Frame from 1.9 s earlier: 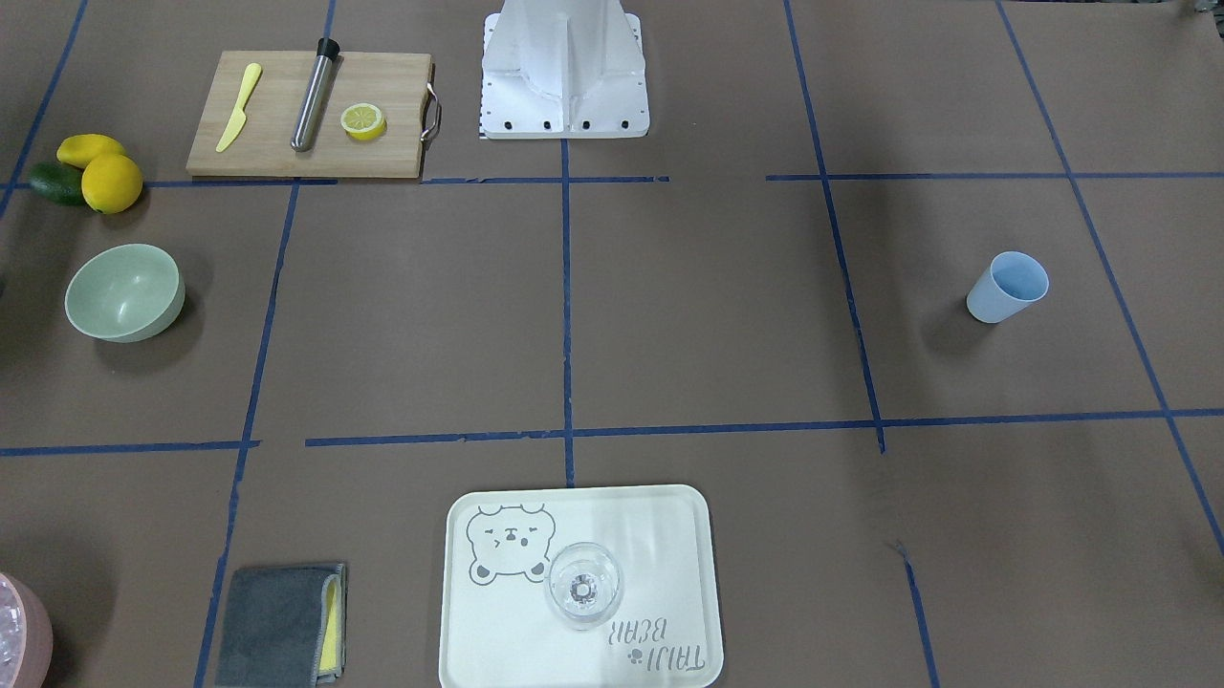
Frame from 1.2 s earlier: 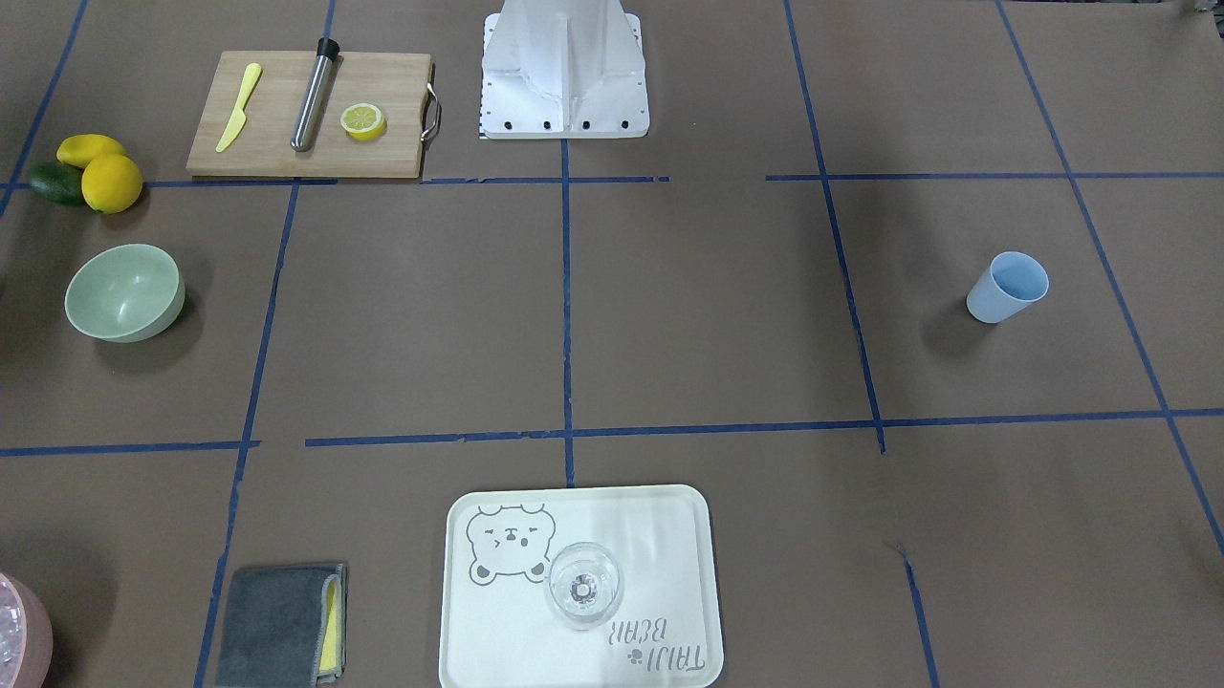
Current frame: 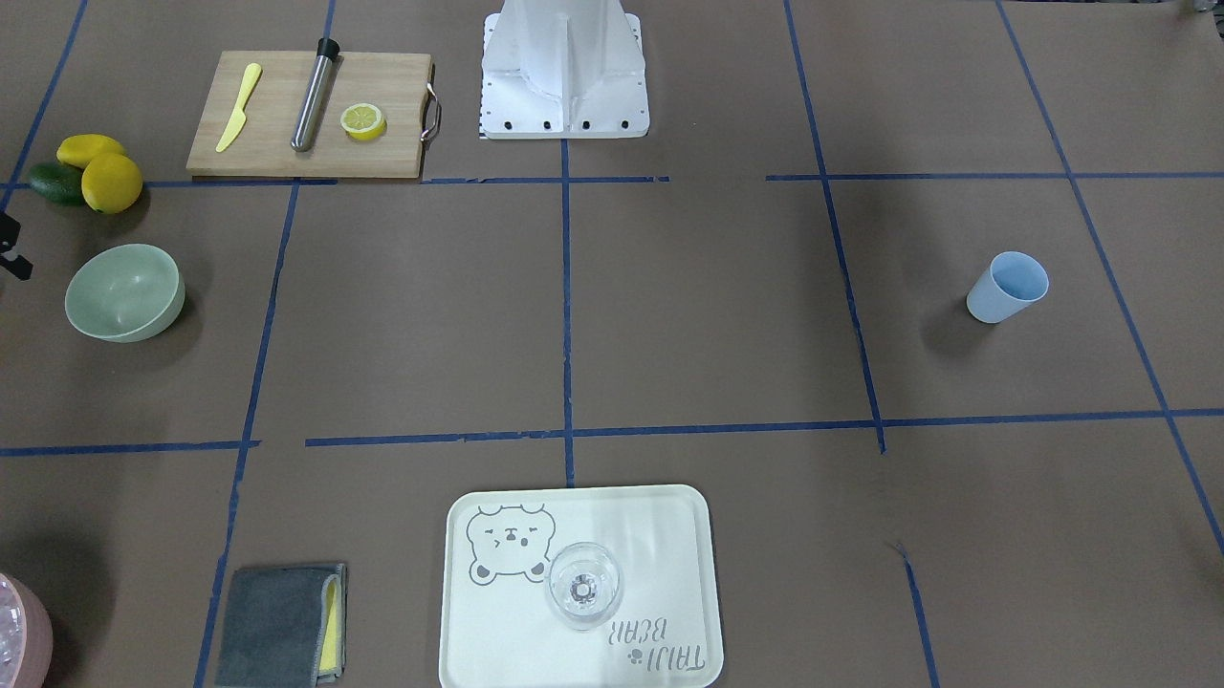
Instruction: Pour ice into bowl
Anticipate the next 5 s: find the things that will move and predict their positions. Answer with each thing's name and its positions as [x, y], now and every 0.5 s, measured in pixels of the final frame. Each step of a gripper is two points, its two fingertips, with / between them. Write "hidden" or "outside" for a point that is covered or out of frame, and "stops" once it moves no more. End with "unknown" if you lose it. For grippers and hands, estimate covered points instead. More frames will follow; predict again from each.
green bowl: [124, 292] [124, 292] [125, 292] [132, 292] [163, 292] [319, 290] [476, 288] [614, 288] [642, 300] [656, 306] [655, 306]
robot's right gripper: [20, 276]/outside [72, 280]/outside [87, 293]/[28, 307] [93, 302]/[59, 309] [91, 304]/[87, 305] [170, 287]/[166, 288] [399, 278]/[396, 279] [565, 296]/[562, 296] [606, 311]/[603, 311] [624, 311]/[593, 312] [544, 346]/[470, 351]

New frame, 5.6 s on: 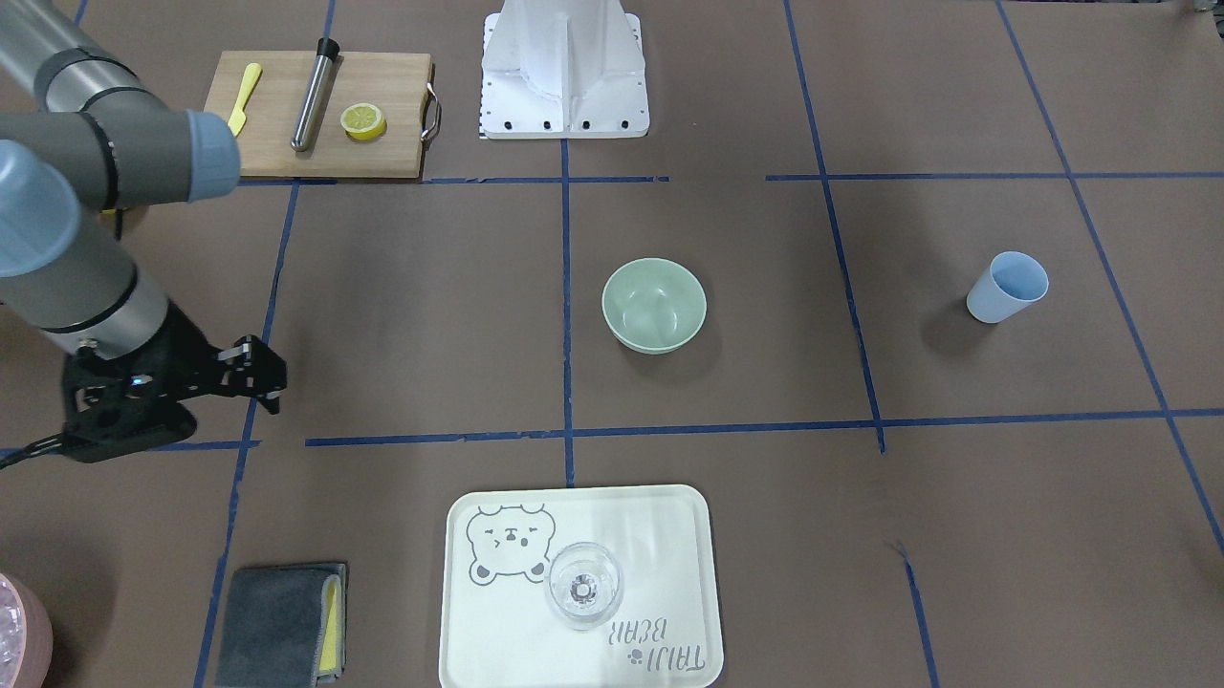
robot's left gripper: outside outside/[1191, 267] [1188, 280]/[1106, 256] [1145, 264]/[1071, 250] [1103, 259]/[1036, 251] [1071, 261]/[1007, 257] [1050, 271]/[986, 269] [1033, 284]/[970, 283] [1028, 289]/[966, 288] [1029, 291]/[966, 290] [1037, 296]/[974, 296]
robot's right gripper: [279, 408]/[190, 429] [114, 413]/[17, 444] [57, 401]/outside [25, 380]/outside [18, 377]/outside [15, 372]/outside [14, 372]/outside [12, 372]/outside [9, 372]/outside [2, 373]/outside outside

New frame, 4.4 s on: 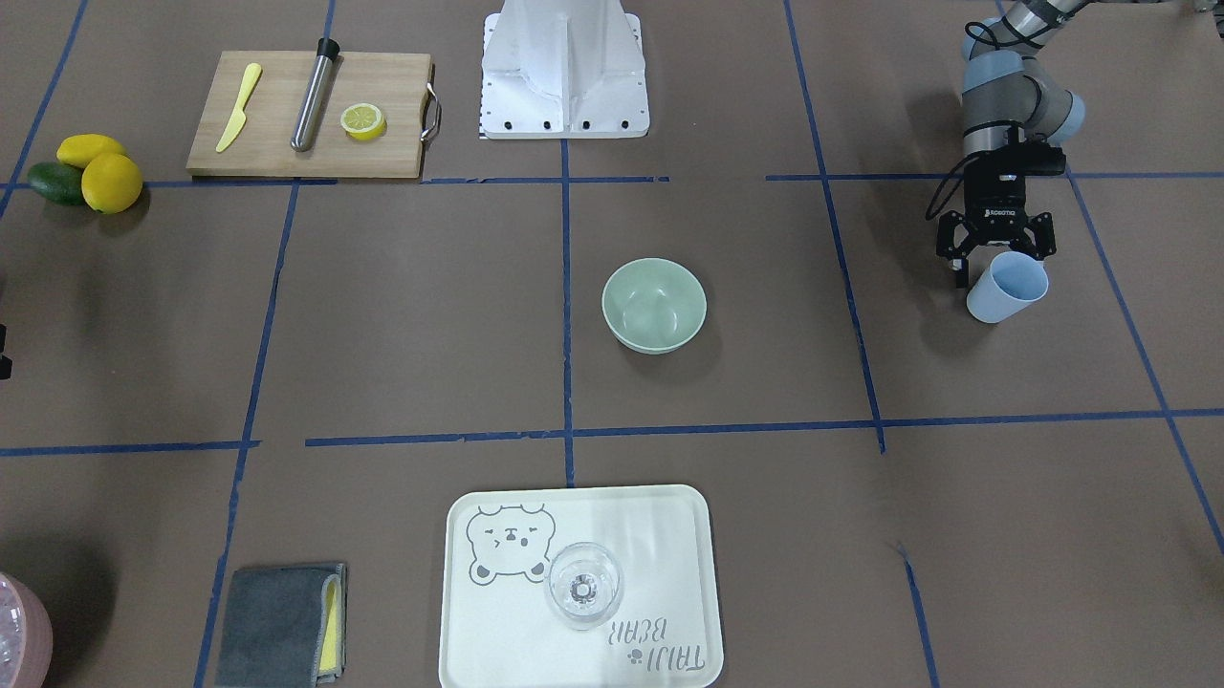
light blue cup: [1008, 287] [1008, 288] [1009, 289] [1010, 290] [1005, 285] [956, 298] [903, 312] [849, 327] [800, 302] [752, 271] [751, 273]
robot's left gripper: [1028, 290]/[965, 289] [1033, 294]/[971, 294] [1046, 303]/[985, 304] [1035, 312]/[985, 313] [1027, 310]/[982, 308] [1039, 309]/[983, 308] [959, 337]/[901, 337] [879, 358]/[823, 358] [847, 345]/[794, 351] [772, 290]/[737, 305] [730, 259]/[715, 281]
robot's right gripper: [4, 372]/outside outside outside outside outside outside outside outside outside outside outside

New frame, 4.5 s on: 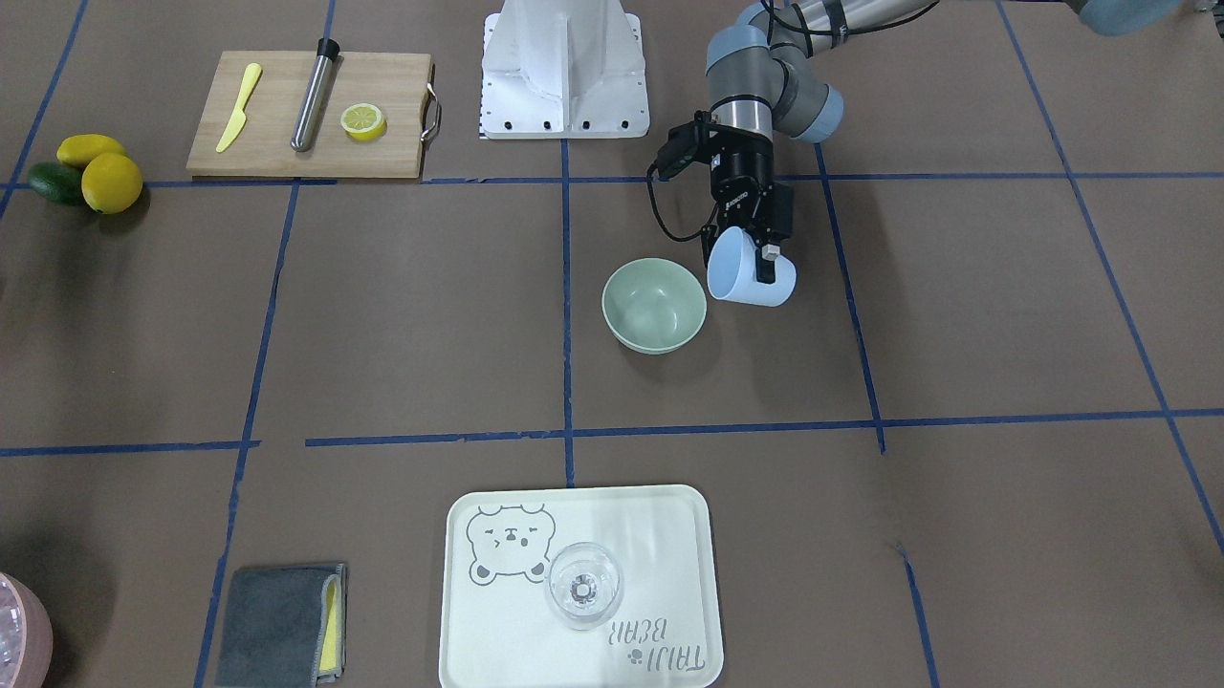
light blue cup: [750, 269] [751, 273] [752, 277] [753, 281] [731, 278] [728, 273] [727, 268] [731, 264] [742, 261] [753, 258] [810, 262]
robot's left gripper: [768, 288]/[735, 303] [729, 258]/[715, 281] [753, 275]/[741, 299] [755, 295]/[746, 316] [727, 292]/[730, 312] [712, 290]/[724, 309] [713, 288]/[725, 307] [728, 275]/[717, 298] [721, 286]/[678, 290] [717, 268]/[661, 252] [851, 312]/[795, 298]

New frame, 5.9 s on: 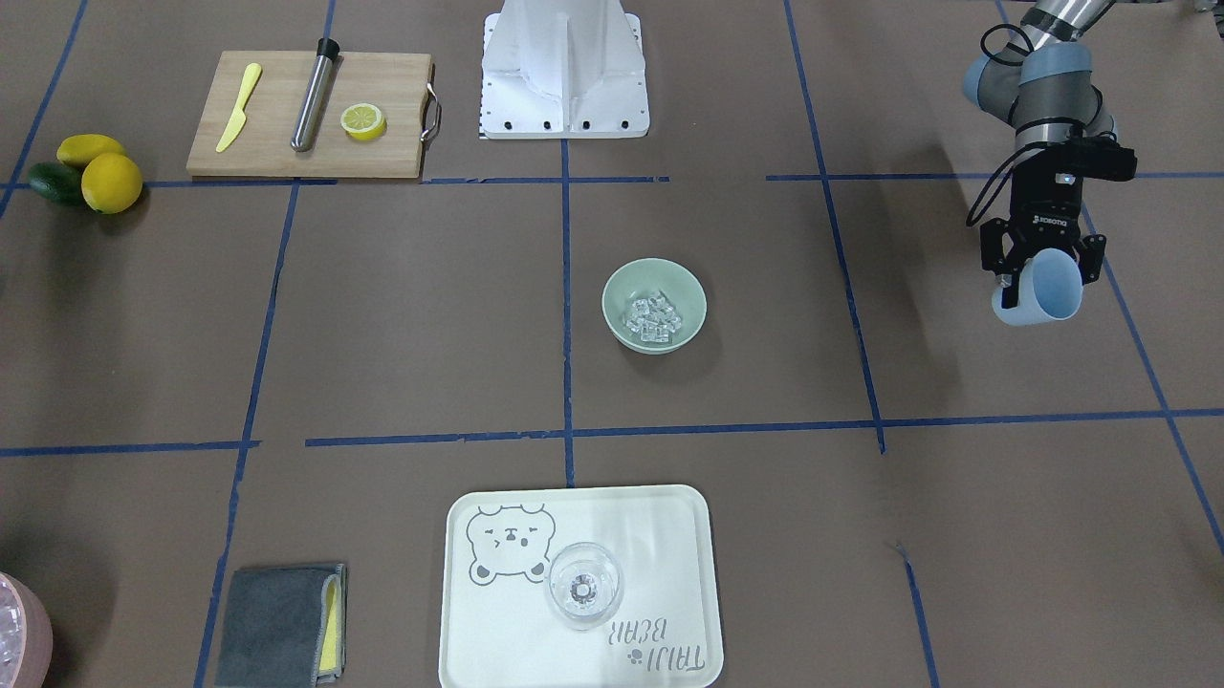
light blue cup: [1038, 289] [1066, 294] [1050, 297] [1028, 300] [1007, 304] stops
robot's left gripper: [1063, 317]/[1013, 310] [1097, 318]/[1047, 316] [1062, 325]/[1014, 322] [1040, 331]/[993, 328] [1034, 328]/[982, 324] [1037, 317]/[972, 312] [1075, 287]/[1010, 279] [1072, 292]/[996, 277] [1209, 351]/[1109, 333] outside outside
robot's right gripper: outside outside outside outside outside outside outside outside outside outside [122, 293]/[33, 309]

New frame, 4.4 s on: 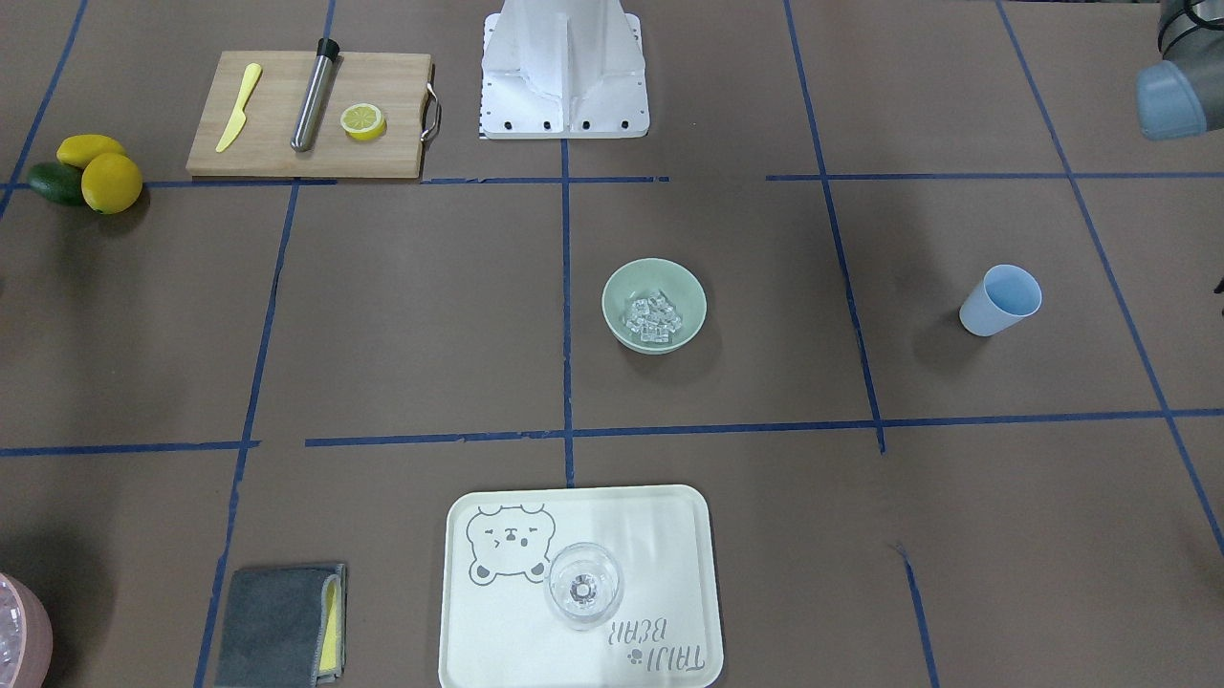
green bowl: [654, 306] [654, 306] [654, 306] [654, 306] [654, 306] [654, 306] [654, 306] [654, 306] [654, 306] [647, 299] [633, 285]
ice cubes: [652, 317] [652, 317] [652, 317] [652, 317] [652, 317] [652, 317] [652, 317] [652, 317] [652, 317] [646, 310] [633, 296]
robot's right gripper: outside [66, 294]/outside [313, 271]/[231, 288] [484, 246]/[404, 255] [566, 260]/[488, 263] [613, 279]/[540, 277] [635, 303]/[575, 303] [631, 305]/[590, 305] [619, 304]/[599, 304] [610, 306]/[597, 306] [603, 295]/[599, 295]

